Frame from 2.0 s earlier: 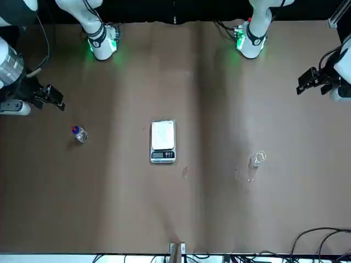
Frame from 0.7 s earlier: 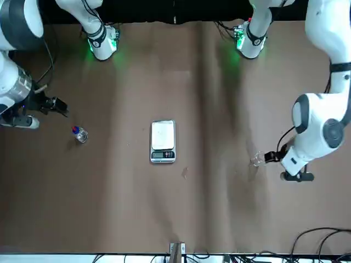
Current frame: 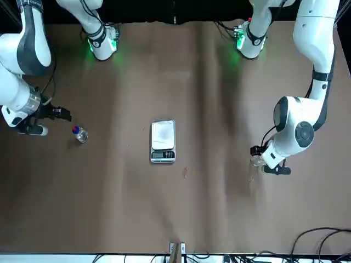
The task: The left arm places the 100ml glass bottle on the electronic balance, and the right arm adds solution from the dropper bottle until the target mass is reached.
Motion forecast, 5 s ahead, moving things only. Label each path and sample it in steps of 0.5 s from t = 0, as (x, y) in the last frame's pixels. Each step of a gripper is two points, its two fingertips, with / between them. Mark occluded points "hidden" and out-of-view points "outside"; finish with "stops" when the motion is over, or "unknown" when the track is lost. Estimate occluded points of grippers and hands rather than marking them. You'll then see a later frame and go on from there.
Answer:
clear glass bottle: (258, 159) (258, 159) (258, 159) (258, 160) (260, 165) (243, 156) hidden hidden (174, 134) (168, 132) (165, 131)
left gripper: (72, 117)/(70, 122) (70, 119)/(68, 123) (73, 123)/(71, 128) (78, 127)/(75, 132) (78, 128)/(75, 132) (78, 128)/(75, 132) (77, 128)/(75, 132) stops
right gripper: (251, 153)/(258, 163) (253, 154)/(259, 163) (254, 154)/(261, 163) (255, 156)/(262, 163) (257, 159)/(264, 167) (238, 152)/(246, 159) (207, 143)/(216, 147) (181, 135)/(190, 138) (170, 131)/(179, 133) (164, 129)/(172, 129) (161, 128)/(170, 129)

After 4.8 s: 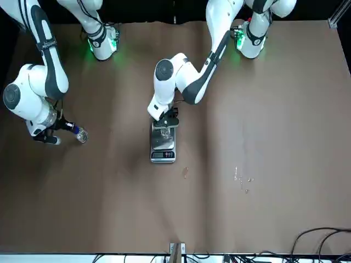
dropper with red bulb: (77, 131) (77, 131) (76, 131) (76, 131) (75, 131) (74, 130) (72, 129) (71, 128) (69, 127) (67, 126) (66, 123)
left gripper: (75, 128)/(73, 131) (75, 128)/(73, 132) (74, 128)/(72, 132) (73, 128)/(72, 132) (73, 128)/(71, 132) (71, 126)/(69, 130) (69, 125)/(67, 129) (67, 125)/(66, 128) (66, 123)/(64, 127) (64, 122)/(62, 126) (63, 120)/(61, 124)
right gripper: (161, 128)/(170, 128) (160, 130)/(169, 130) (179, 128)/(187, 130) (201, 125)/(206, 130) (230, 119)/(233, 126) (278, 103)/(279, 109) (295, 95)/(296, 101) (299, 94)/(300, 99) (299, 99)/(301, 105) (300, 102)/(302, 108) (300, 103)/(302, 109)

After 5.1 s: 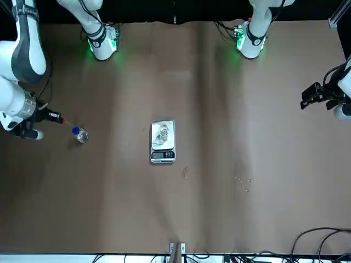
dropper with red bulb: (66, 122) (74, 121) (84, 118) (96, 115) (108, 112) (120, 110) (135, 111) (149, 115) (155, 119) (157, 121) (159, 124)
left gripper: (64, 119)/(61, 123) (71, 117)/(69, 122) (82, 114)/(80, 118) (94, 112)/(92, 116) (105, 108)/(103, 112) (117, 105)/(115, 110) (133, 106)/(130, 110) (148, 110)/(144, 114) (153, 113)/(150, 117) (156, 116)/(153, 120) (158, 119)/(154, 122)

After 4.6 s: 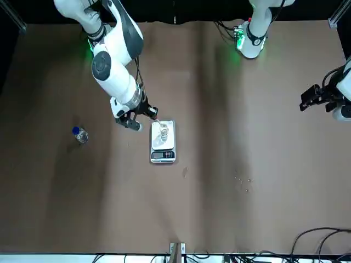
dropper with red bulb: (158, 121) (159, 124) (160, 126) (161, 127) (161, 127) (161, 127) (161, 126) (157, 123) (124, 125) (85, 123) (70, 117)
left gripper: (157, 117)/(154, 120) (158, 120)/(155, 123) (160, 121)/(156, 124) (160, 122)/(157, 125) (160, 123)/(156, 127) (160, 122)/(157, 125) (161, 121)/(157, 124) (156, 119)/(153, 122) (121, 121)/(118, 125) (81, 118)/(79, 123) (66, 113)/(63, 118)

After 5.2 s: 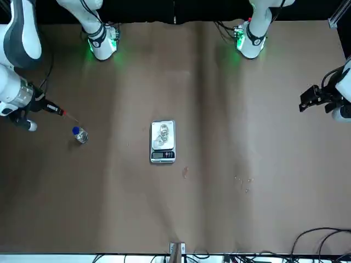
dropper with red bulb: (69, 116) (64, 120) (63, 122) (64, 124) (66, 126) (68, 127) stops
left gripper: (64, 111)/(62, 116) (61, 115)/(59, 119) (60, 118)/(58, 122) (60, 120)/(58, 124) (63, 121)/(61, 125) (64, 122)/(62, 127) stops

